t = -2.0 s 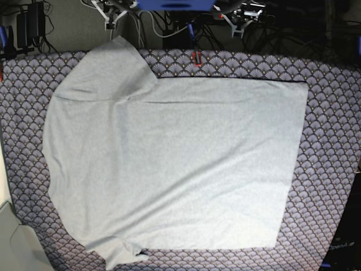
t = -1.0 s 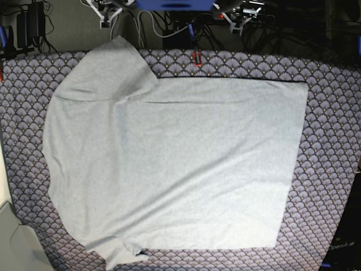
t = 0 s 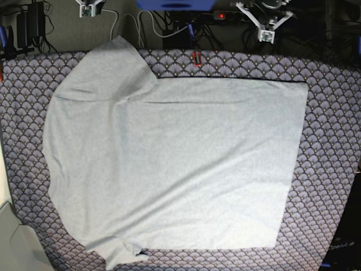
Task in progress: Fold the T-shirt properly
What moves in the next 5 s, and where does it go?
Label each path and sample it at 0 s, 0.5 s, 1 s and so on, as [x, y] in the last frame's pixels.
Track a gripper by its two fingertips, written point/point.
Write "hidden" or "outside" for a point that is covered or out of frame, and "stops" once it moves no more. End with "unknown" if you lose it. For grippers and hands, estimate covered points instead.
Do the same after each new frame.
robot's left gripper: [255, 26]/[254, 26] [279, 45]/[279, 45] [316, 77]/[304, 81] [316, 83]/[304, 86] [316, 85]/[304, 88] [316, 84]/[304, 87] [314, 77]/[303, 81] [315, 85]/[305, 90] [311, 90]/[300, 94] [307, 90]/[297, 94] [305, 95]/[302, 96]
robot's right gripper: [99, 13]/[98, 13] [85, 44]/[84, 45] [92, 78]/[82, 77] [86, 86]/[78, 83] [80, 73]/[74, 69] [85, 69]/[78, 65] [91, 67]/[91, 66] stops

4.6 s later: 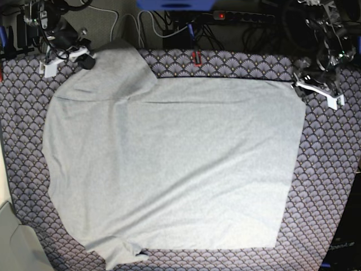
light grey T-shirt: [167, 156] [167, 157] [166, 157] [166, 158] [167, 165] [168, 178] [167, 189] [165, 195] stops
robot's left gripper: [307, 90]/[297, 95] [301, 96]/[300, 96] [295, 90]/[294, 91] [306, 99]/[306, 99] [313, 124]/[313, 124] [304, 150]/[303, 151] [301, 176]/[300, 176] [299, 196]/[298, 197] [293, 214]/[292, 214] [299, 208]/[298, 209] [303, 214]/[293, 216]
robot's right gripper: [92, 66]/[91, 65] [92, 66]/[92, 65] [92, 66]/[91, 65] [86, 83]/[85, 83] [78, 119]/[77, 118] [56, 152]/[55, 151] [69, 181]/[68, 181] [68, 194]/[66, 194] [71, 200]/[69, 200] stops

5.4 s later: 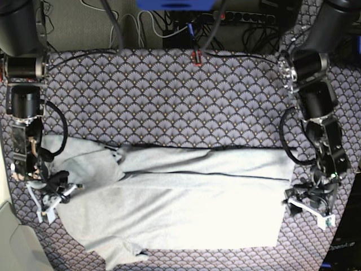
light grey T-shirt: [165, 196] [165, 196] [165, 196] [165, 196] [165, 196] [165, 196] [165, 196] [165, 196] [165, 196] [165, 196] [166, 188]
robot's left gripper: [308, 209]/[288, 214] [311, 189]/[291, 193] [308, 155]/[289, 160] [302, 149]/[285, 156] [295, 155]/[279, 162] [286, 159]/[285, 159] [286, 159]/[285, 159] [286, 159]/[285, 159] [287, 158]/[286, 158] [288, 157]/[287, 158] [296, 151]/[295, 151]
robot's right gripper: [69, 200]/[67, 200] [66, 191]/[52, 191] [54, 156]/[40, 155] [57, 143]/[44, 143] [58, 140]/[44, 140] [55, 141]/[42, 141] [47, 150]/[34, 149] [51, 147]/[39, 144] [50, 145]/[41, 143] [56, 143]/[54, 143] [46, 133]/[44, 133]

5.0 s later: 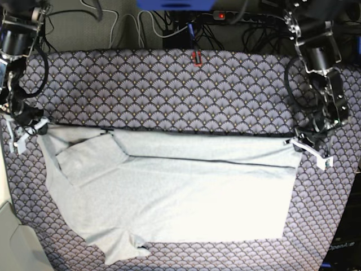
light grey T-shirt: [166, 187] [174, 167] [176, 153] [177, 139] [177, 132] stops
robot's left gripper: [296, 150]/[295, 150] [312, 130]/[310, 130] [312, 103]/[311, 104] [319, 87]/[318, 87] [318, 87]/[316, 87] [331, 85]/[306, 90] [357, 96]/[334, 105] [352, 107]/[329, 116] [354, 101]/[331, 109] [350, 106]/[326, 115] [349, 104]/[325, 113]
robot's right gripper: [46, 132]/[45, 132] [53, 110]/[52, 110] [52, 80]/[50, 80] [52, 68]/[51, 69] [54, 68]/[51, 68] [39, 64]/[28, 65] [16, 105]/[5, 106] [53, 159]/[42, 162] [77, 186]/[65, 188] [86, 188]/[74, 188] [76, 186]/[64, 186]

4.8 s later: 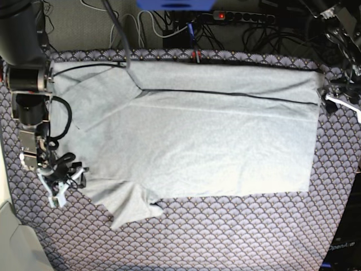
robot's left gripper: [349, 104]/[325, 113] [349, 104]/[325, 113] [349, 109]/[325, 119] [331, 146]/[310, 157] [325, 159]/[301, 168] [318, 169]/[296, 179] [319, 175]/[297, 185] [317, 173]/[295, 183] [311, 172]/[289, 181] [305, 174]/[298, 177] [303, 175]/[302, 175]
robot's right gripper: [85, 185]/[73, 185] [78, 180]/[65, 180] [77, 175]/[67, 175] [72, 175]/[71, 175] [68, 183]/[67, 183] [73, 176]/[71, 176] [73, 173]/[71, 173] [72, 172]/[71, 172] [71, 172]/[69, 172] stops

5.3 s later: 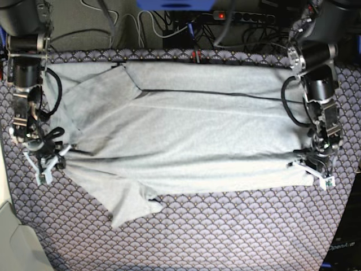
light grey T-shirt: [177, 130] [178, 123] [178, 115] [176, 109] [175, 103] [174, 99] stops
robot's left gripper: [308, 172]/[307, 172] [312, 163]/[311, 164] [320, 156]/[318, 156] [331, 133]/[330, 133] [327, 118]/[326, 119] [326, 114]/[325, 114] [321, 106]/[304, 104] [320, 105]/[304, 103] [331, 104]/[315, 103] [340, 99]/[325, 101] [340, 91]/[325, 93]
robot's right gripper: [65, 167]/[64, 167] [63, 153]/[61, 153] [58, 134]/[57, 135] [58, 120]/[57, 120] [61, 98]/[60, 99] [59, 89]/[58, 89] [60, 80]/[58, 80] [60, 79]/[58, 80] [40, 91]/[34, 93] [66, 143]/[60, 146] [100, 149]/[95, 152]

